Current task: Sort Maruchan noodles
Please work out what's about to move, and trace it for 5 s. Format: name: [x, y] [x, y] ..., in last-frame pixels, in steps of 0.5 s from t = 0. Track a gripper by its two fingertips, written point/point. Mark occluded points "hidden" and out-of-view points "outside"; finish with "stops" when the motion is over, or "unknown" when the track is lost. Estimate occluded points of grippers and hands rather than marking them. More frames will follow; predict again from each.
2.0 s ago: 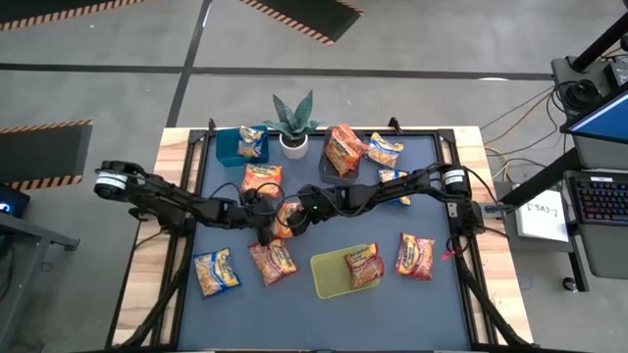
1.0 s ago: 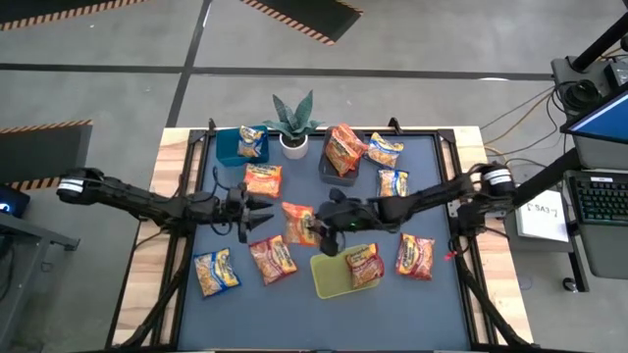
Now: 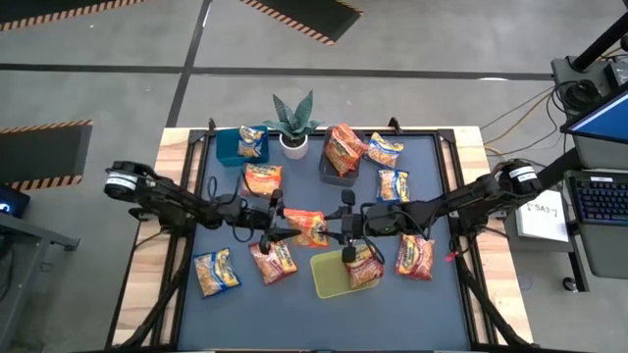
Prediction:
orange noodle packet: [306, 227] [308, 226] [310, 226] [314, 224] [318, 223] [322, 218] [324, 208] [328, 180] [338, 157] [342, 155] [339, 160]
robot's left gripper: [304, 220]/[301, 232] [303, 223]/[303, 227] [304, 222]/[303, 225] [309, 220]/[308, 224] [316, 218]/[316, 222] [318, 217]/[317, 221] [313, 210]/[312, 226] [285, 188]/[287, 207] stops
robot's right gripper: [318, 229]/[318, 219] [319, 228]/[320, 218] [325, 225]/[326, 215] [333, 221]/[335, 207] [324, 225]/[326, 205] [321, 219]/[322, 210] [321, 214]/[322, 207] [327, 179]/[328, 172] [341, 147]/[343, 142] [340, 154]/[342, 149] [337, 159]/[340, 154]

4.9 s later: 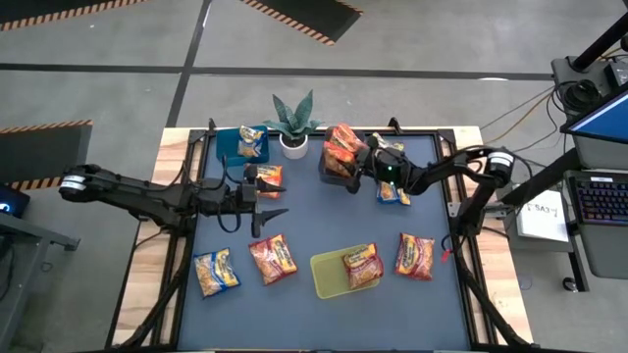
blue noodle packet: [394, 187] [394, 187] [394, 187] [394, 187] [394, 187] [394, 187] [394, 187] [394, 187] [393, 188] [391, 190] [371, 196]
robot's left gripper: [287, 191]/[288, 208] [287, 191]/[288, 208] [286, 192]/[288, 209] [277, 193]/[283, 206] [279, 195]/[286, 207] [282, 195]/[288, 207] [282, 195]/[287, 208] [282, 195]/[288, 208] [296, 188]/[301, 202] [298, 193]/[303, 207] [299, 195]/[303, 209]
robot's right gripper: [338, 157]/[340, 152] [337, 159]/[342, 151] [340, 156]/[348, 144] [357, 181]/[360, 170] [371, 209]/[378, 204] [389, 208]/[393, 195] [393, 202]/[396, 191] [393, 199]/[393, 199] [371, 203]/[371, 203] [388, 183]/[388, 183] [378, 201]/[378, 201]

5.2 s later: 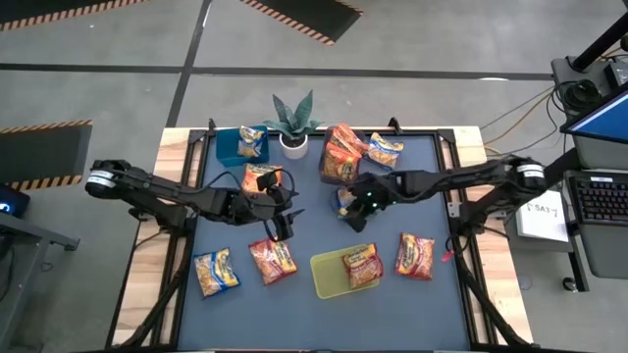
blue noodle packet: [353, 201] [355, 201] [355, 201] [355, 202] [354, 201] [352, 200] [350, 199] [349, 199] [348, 198] [345, 195] [333, 195]
robot's left gripper: [299, 195]/[303, 209] [322, 201]/[325, 213] [338, 202]/[338, 202] [341, 205]/[341, 205] [341, 205]/[341, 205] [337, 207]/[337, 207] [337, 207]/[337, 207] [337, 207]/[337, 207] [337, 208]/[337, 208] [320, 196]/[320, 196] [302, 191]/[303, 195]
robot's right gripper: [346, 208]/[346, 208] [373, 196]/[373, 196] [375, 192]/[376, 192] [375, 200]/[382, 195] [367, 200]/[377, 194] [364, 197]/[374, 192] [360, 195]/[369, 193] [346, 197]/[352, 195] [349, 198]/[351, 197] [348, 194]/[350, 192] [334, 194]/[335, 188]

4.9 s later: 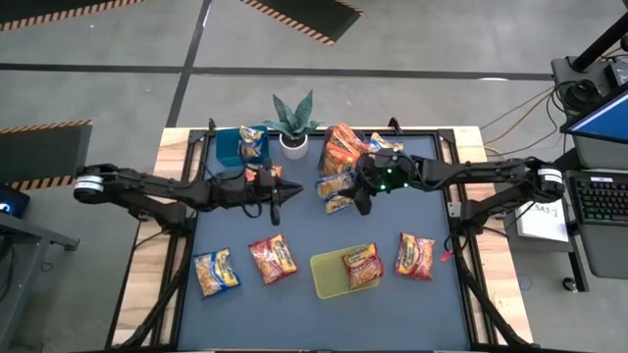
blue noodle packet: [337, 192] [318, 204] [316, 204] [317, 205] [319, 205] [319, 202] [304, 186] [264, 152] [237, 136] [235, 142] [233, 143]
robot's left gripper: [302, 188]/[303, 189] [312, 190]/[313, 206] [317, 196]/[318, 210] [318, 200]/[318, 207] [317, 201]/[318, 207] [317, 200]/[318, 206] [305, 185]/[307, 190] [246, 139]/[251, 142] [220, 136]/[226, 138] [222, 128]/[227, 130] [222, 136]/[227, 138]
robot's right gripper: [338, 193]/[340, 187] [321, 207]/[321, 200] [319, 208]/[319, 201] [319, 208]/[319, 200] [321, 207]/[321, 200] [322, 210]/[322, 195] [346, 195]/[347, 175] [355, 201]/[357, 184] [356, 208]/[358, 193] stops

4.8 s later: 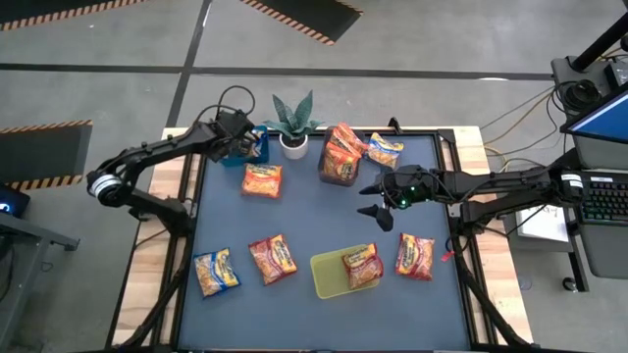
robot's left gripper: [220, 134]/[226, 136] [222, 137]/[228, 139] [223, 140]/[228, 141] [220, 139]/[228, 141] [218, 137]/[229, 140] [224, 138]/[235, 144] [266, 176]/[273, 187] [277, 214]/[280, 227] [275, 209]/[279, 221] stops
robot's right gripper: [357, 210]/[359, 194] [357, 210]/[359, 194] [357, 210]/[359, 194] [357, 210]/[359, 194] [357, 210]/[359, 194] [355, 204]/[360, 190] [352, 215]/[359, 206] [357, 220]/[366, 213] [399, 236]/[411, 228] [413, 257]/[422, 246] [412, 253]/[421, 243]

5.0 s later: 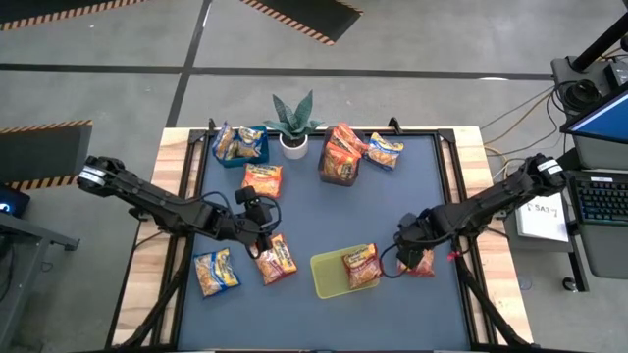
red noodle packet: [416, 255] [410, 246] [384, 225] [385, 226] [379, 226] [373, 227] [368, 223] [356, 215] stops
robot's left gripper: [276, 207]/[280, 219] [276, 204]/[281, 216] [280, 201]/[285, 213] [283, 201]/[289, 213] [288, 203]/[293, 215] [290, 203]/[296, 215] [290, 203]/[296, 215] [292, 202]/[298, 214] [310, 206]/[314, 219] [332, 206]/[335, 216] [342, 207]/[343, 210]
robot's right gripper: [412, 253]/[421, 243] [408, 246]/[411, 242] [386, 207]/[386, 207] [381, 209]/[381, 209] [373, 217]/[373, 217] [375, 224]/[375, 224] [360, 216]/[360, 216] [359, 205]/[359, 205] [377, 203]/[377, 203] stops

